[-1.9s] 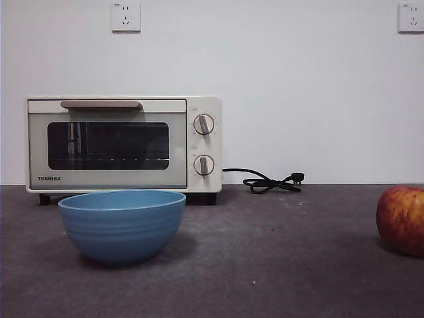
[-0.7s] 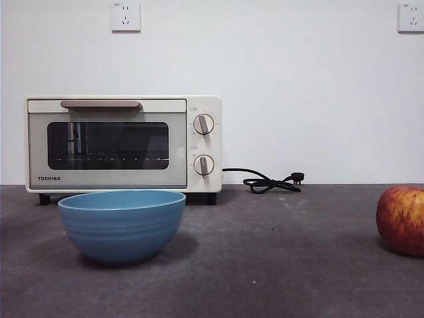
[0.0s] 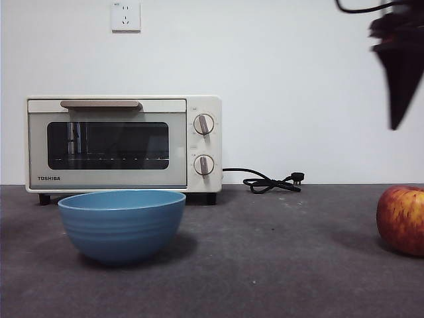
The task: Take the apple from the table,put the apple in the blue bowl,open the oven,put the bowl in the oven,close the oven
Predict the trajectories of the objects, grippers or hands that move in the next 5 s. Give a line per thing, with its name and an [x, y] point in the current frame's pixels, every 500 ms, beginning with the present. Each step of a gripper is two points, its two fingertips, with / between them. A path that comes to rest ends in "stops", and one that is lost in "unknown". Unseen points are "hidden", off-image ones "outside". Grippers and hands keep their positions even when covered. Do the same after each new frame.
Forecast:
red and yellow apple: [413, 221] [413, 221] [414, 219] [388, 184] [204, 129] [137, 184] [132, 205] [125, 214] stops
left gripper: outside outside outside outside outside outside outside outside outside [48, 57]/[52, 54] [83, 76]/[86, 74]
right gripper: [394, 130]/[423, 131] [367, 196]/[423, 198] [377, 221]/[423, 223] [350, 185]/[423, 189] [167, 121]/[239, 143] [98, 187]/[170, 195] [92, 212]/[163, 213] [77, 194]/[159, 209] [113, 62]/[162, 79] [310, 57]/[313, 55] [368, 17]/[372, 20]

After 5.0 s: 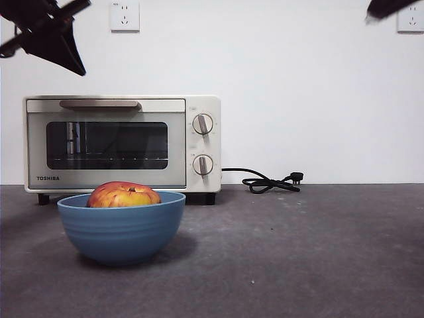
oven door with glass window: [107, 144] [107, 144] [105, 144] [99, 147] [95, 158] [92, 167] [91, 179] [89, 195] stops
left gripper: [82, 76]/[85, 74] [93, 92]/[96, 90] [100, 103]/[104, 102] [108, 115]/[112, 113] [96, 143]/[101, 140] [84, 162]/[90, 159] [72, 177]/[77, 174] [46, 163]/[52, 161] [23, 102]/[30, 99] outside outside
right gripper: [368, 17]/[372, 20] [380, 15]/[383, 18] [388, 14]/[392, 18] [389, 17]/[392, 21] [389, 18]/[392, 22] [389, 19]/[393, 22] [390, 21]/[394, 24] [349, 43]/[353, 46] [247, 99]/[258, 105] [186, 160]/[210, 169] [173, 206]/[208, 217]

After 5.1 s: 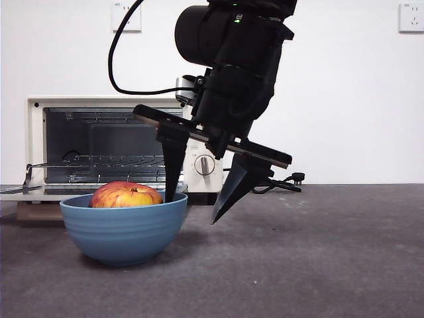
red and yellow apple: [125, 215] [128, 212] [98, 139] [114, 129] [142, 128] [152, 128] [148, 135] [143, 140] [141, 141] [142, 141] [138, 141]
blue bowl: [123, 227] [126, 226] [88, 154] [105, 138] [134, 134] [145, 135] [142, 142] [137, 145] [135, 146] stops
right gripper: [168, 211]/[211, 224] [181, 212]/[187, 217] [143, 145]/[148, 153] [145, 138]/[148, 142] [166, 135]/[169, 139] [175, 137]/[178, 141] [171, 145]/[174, 149] [165, 142]/[175, 149] [163, 140]/[175, 147] [164, 141]/[177, 145] [160, 132]/[173, 136]

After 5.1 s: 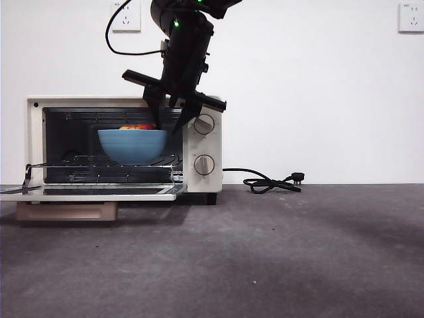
red and yellow apple: [138, 141] [138, 141] [138, 141] [138, 141] [138, 141] [138, 141] [138, 141] [138, 141] [139, 141] [142, 134] [145, 134]
blue bowl: [132, 147] [132, 147] [132, 147] [132, 147] [132, 147] [132, 147] [132, 147] [133, 147] [133, 146] [137, 137] [139, 138]
oven door with glass window: [89, 195] [89, 195] [89, 195] [89, 195] [89, 195] [89, 195] [89, 195] [89, 194] [89, 192] [92, 168] [96, 149]
right gripper: [159, 131]/[172, 135] [161, 114]/[175, 117] [148, 48]/[163, 51] outside outside outside outside outside outside outside outside

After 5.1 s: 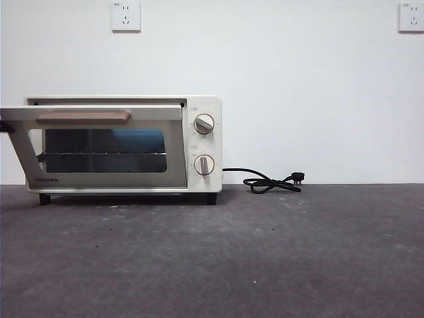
oven door with glass window: [97, 147] [107, 144] stops
left gripper: [14, 132]/[15, 129] [27, 97]/[28, 95] [51, 43]/[53, 41] outside outside outside outside outside outside outside outside

